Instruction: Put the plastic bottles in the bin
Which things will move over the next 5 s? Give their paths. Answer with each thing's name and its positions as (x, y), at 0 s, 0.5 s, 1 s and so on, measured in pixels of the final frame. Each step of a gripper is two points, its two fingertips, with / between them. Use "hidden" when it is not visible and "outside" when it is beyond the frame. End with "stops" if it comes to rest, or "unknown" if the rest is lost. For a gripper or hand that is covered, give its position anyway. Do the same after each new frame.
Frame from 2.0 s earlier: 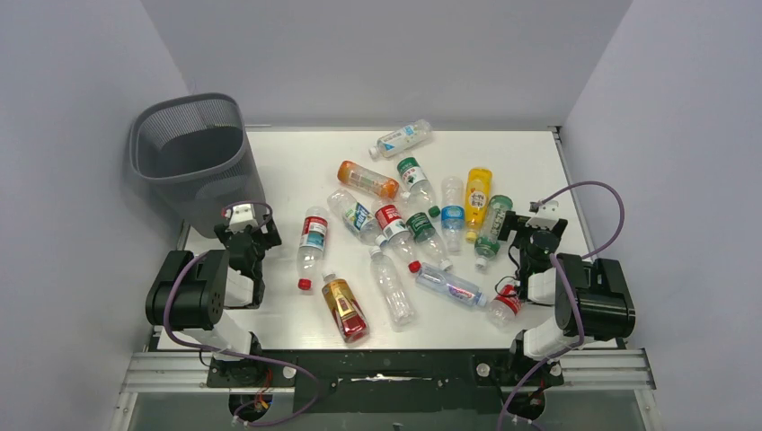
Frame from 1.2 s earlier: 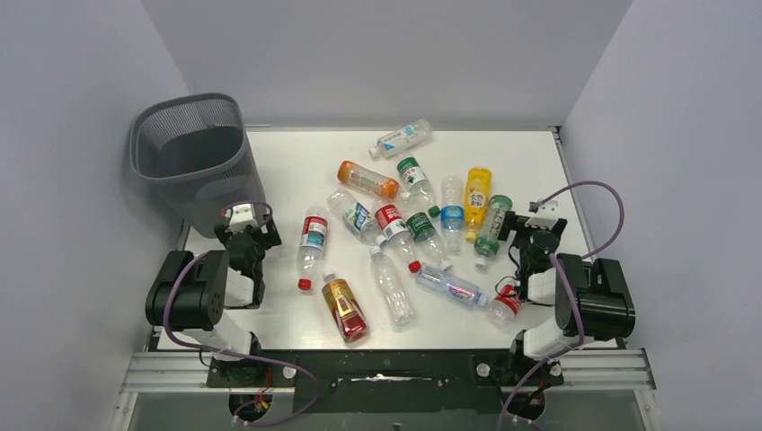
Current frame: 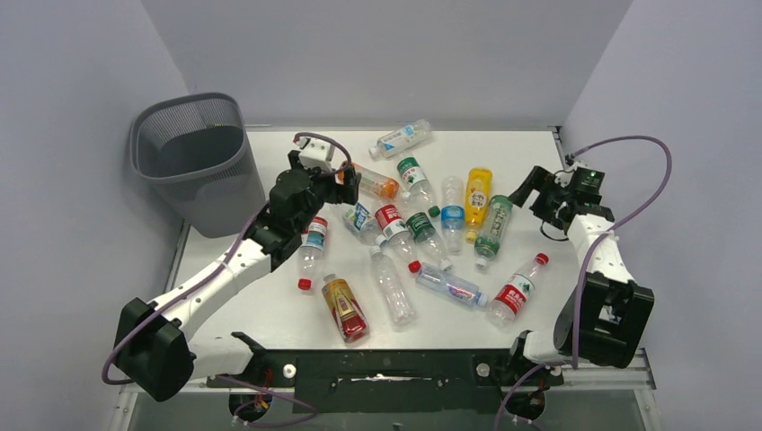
green-label tea bottle with white cap: (493, 229) (493, 229) (493, 229) (492, 229) (493, 228) (499, 221) (492, 213) (469, 206) (461, 204) (455, 201) (444, 197)
robot's left gripper: (326, 164)/(359, 173) (333, 173)/(365, 180) (347, 183)/(376, 187) (370, 195)/(399, 201) (395, 214)/(421, 220) (425, 219)/(449, 230) (443, 225)/(463, 237) (453, 236)/(474, 250) (447, 228)/(471, 241) (452, 230)/(464, 236) (437, 224)/(451, 229)
robot's right gripper: (509, 198)/(537, 213) (501, 211)/(528, 228) (523, 215)/(546, 237) (495, 214)/(520, 230) (489, 217)/(511, 230) (494, 216)/(510, 224) (494, 201)/(509, 207) (459, 198)/(475, 201) (452, 198)/(467, 201) (451, 197)/(466, 200) (447, 197)/(474, 203)

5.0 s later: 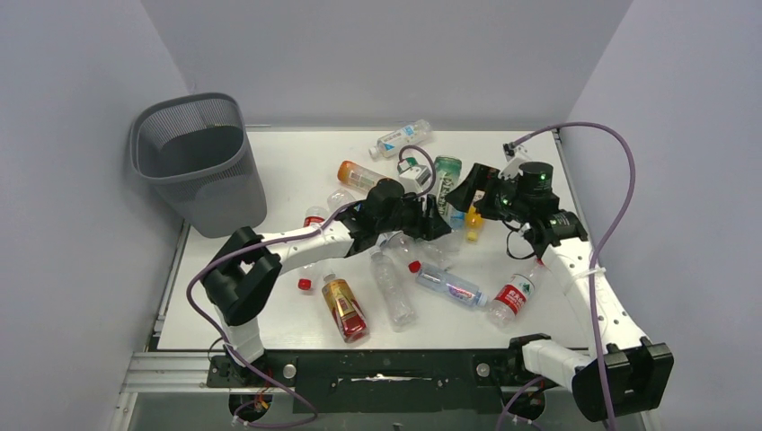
green-label tea bottle with white cap: (443, 196) (437, 196) (430, 179) (362, 111) (296, 123) (232, 136) (205, 181) hidden (205, 188) stops
robot's left gripper: (436, 224)/(450, 229) (426, 224)/(441, 229) (419, 205)/(435, 210) (362, 149)/(380, 151) (234, 104)/(255, 96) (181, 129)/(206, 114) (176, 135)/(208, 117) (255, 111)/(289, 104) (321, 176)/(351, 176) (327, 180)/(356, 180) (325, 182)/(355, 183)
robot's right gripper: (447, 197)/(474, 203) (459, 196)/(489, 201) (466, 202)/(497, 207) (465, 207)/(497, 210) (461, 219)/(491, 223) (458, 224)/(488, 227) (455, 227)/(485, 232) (463, 228)/(495, 236) (482, 219)/(513, 233) (470, 204)/(497, 214) (466, 211)/(487, 218)

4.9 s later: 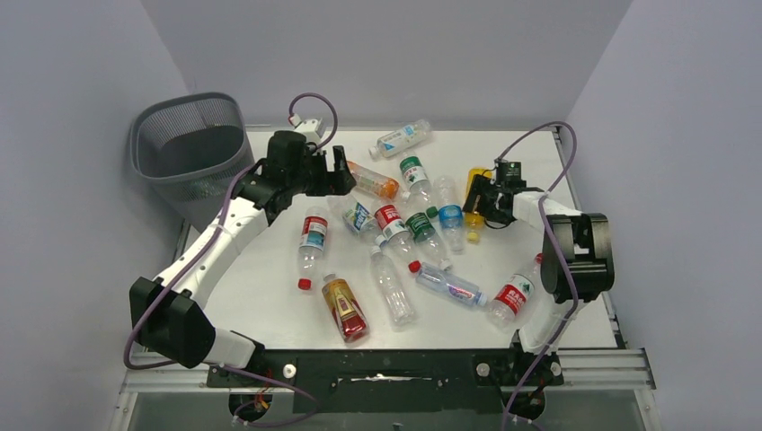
yellow juice bottle: (476, 202) (482, 195) (472, 198) (463, 212) (461, 214) (452, 216) (439, 220) (428, 224) (421, 226) (417, 225) (395, 202)
robot's left gripper: (325, 181)/(355, 182) (335, 187)/(364, 189) (350, 188)/(377, 188) (380, 205)/(405, 204) (389, 201)/(412, 201) (397, 204)/(419, 204) (409, 202)/(429, 203) (407, 201)/(428, 203) (406, 200)/(427, 201) (407, 199)/(424, 200) (390, 181)/(409, 182)
robot's right gripper: (465, 210)/(488, 217) (471, 206)/(489, 212) (461, 212)/(480, 214) (453, 229)/(470, 227) (451, 232)/(467, 230) (442, 233)/(457, 231) (426, 240)/(440, 237) (420, 240)/(435, 236) (411, 245)/(426, 240) (408, 246)/(426, 239) (408, 247)/(433, 238)

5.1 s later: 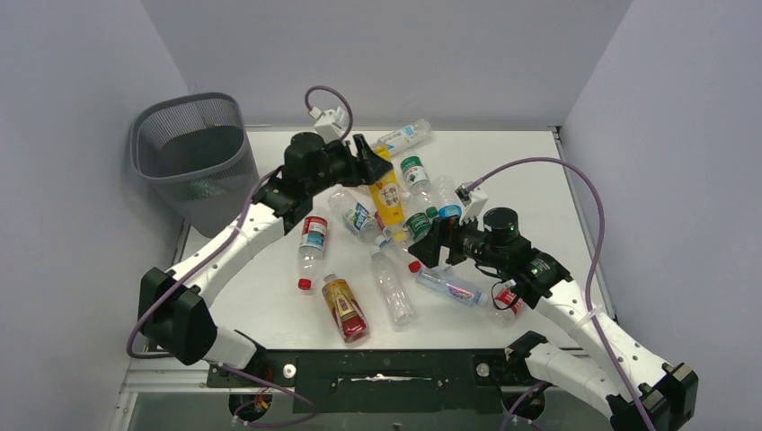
yellow juice bottle: (386, 192) (303, 137) (217, 98) (192, 104) (208, 132) (231, 160) stops
robot's left gripper: (371, 164)/(390, 164) (269, 94)/(291, 89) (167, 71)/(195, 60) (153, 87)/(182, 75) (162, 109)/(197, 94) (177, 104)/(214, 90) (265, 106)/(301, 103) (379, 185)/(407, 191) (458, 231)/(484, 244) (491, 268)/(516, 284) (504, 275)/(528, 294)
robot's right gripper: (409, 248)/(435, 239) (410, 250)/(436, 240) (409, 252)/(436, 244) (408, 258)/(434, 250) (406, 258)/(432, 250) (406, 258)/(432, 251) (447, 232)/(483, 239) (505, 195)/(542, 213) (487, 190)/(525, 203) (488, 194)/(524, 203) (477, 200)/(513, 206)

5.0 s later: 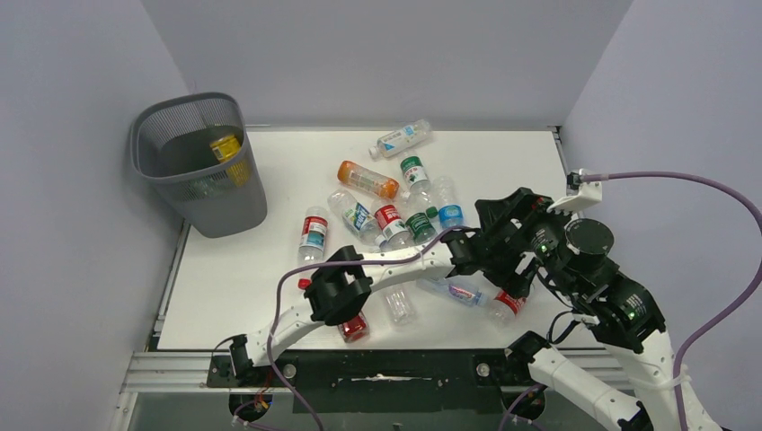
clear bottle with red label and red cap: (517, 290) (513, 286) (512, 283) (516, 274) (507, 247) (456, 199) (388, 145) (320, 105) (262, 80) (238, 75) (222, 81)
robot's left gripper: (503, 275)/(527, 295) (497, 285)/(519, 304) (501, 286)/(517, 301) (510, 278)/(526, 292) (501, 248)/(516, 258) (454, 197)/(468, 202) (385, 148)/(404, 152) (291, 110)/(314, 109) (248, 89)/(275, 86) (228, 88)/(255, 85) (211, 93)/(237, 88)
robot's right gripper: (476, 200)/(513, 207) (470, 205)/(507, 211) (469, 206)/(505, 211) (470, 204)/(505, 203) (474, 207)/(507, 203) (475, 207)/(509, 202) (465, 212)/(498, 207) (444, 231)/(475, 228) (436, 233)/(466, 230) (432, 233)/(462, 231) (429, 235)/(458, 232)

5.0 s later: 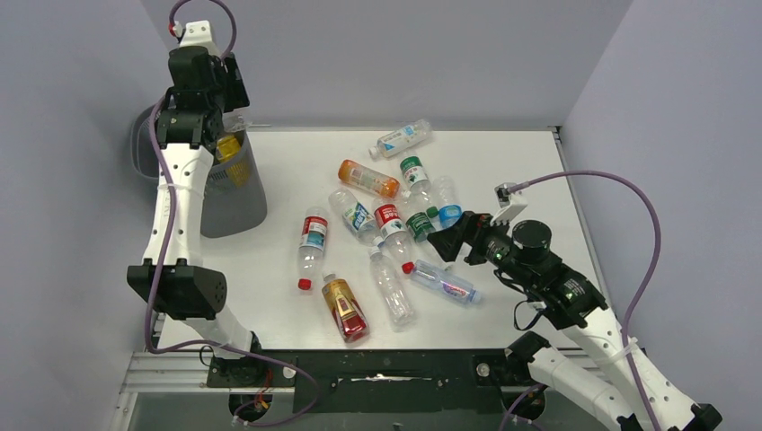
clear bottle with red label and red cap: (221, 81) (223, 108) (230, 150) (236, 158) hidden (236, 158) stops
blue-tinted water bottle with purple label: (445, 283) (445, 283) (445, 283) (445, 283) (444, 285) (438, 293) (440, 288) (434, 253) (437, 243) stops
robot's left gripper: (210, 93)/(237, 89) (203, 114)/(231, 107) (205, 127)/(240, 118) (243, 125)/(280, 120) (272, 144)/(308, 142) (280, 145)/(316, 144) (312, 159)/(343, 158) (378, 192)/(401, 193) (408, 204)/(430, 207) (421, 209)/(441, 212) (429, 206)/(443, 209)
robot's right gripper: (429, 235)/(458, 233) (427, 237)/(457, 235) (426, 246)/(458, 244) (421, 266)/(454, 263) (423, 281)/(457, 278) (423, 300)/(453, 296) (429, 292)/(447, 289) (425, 258)/(443, 255) (428, 245)/(446, 243) stops

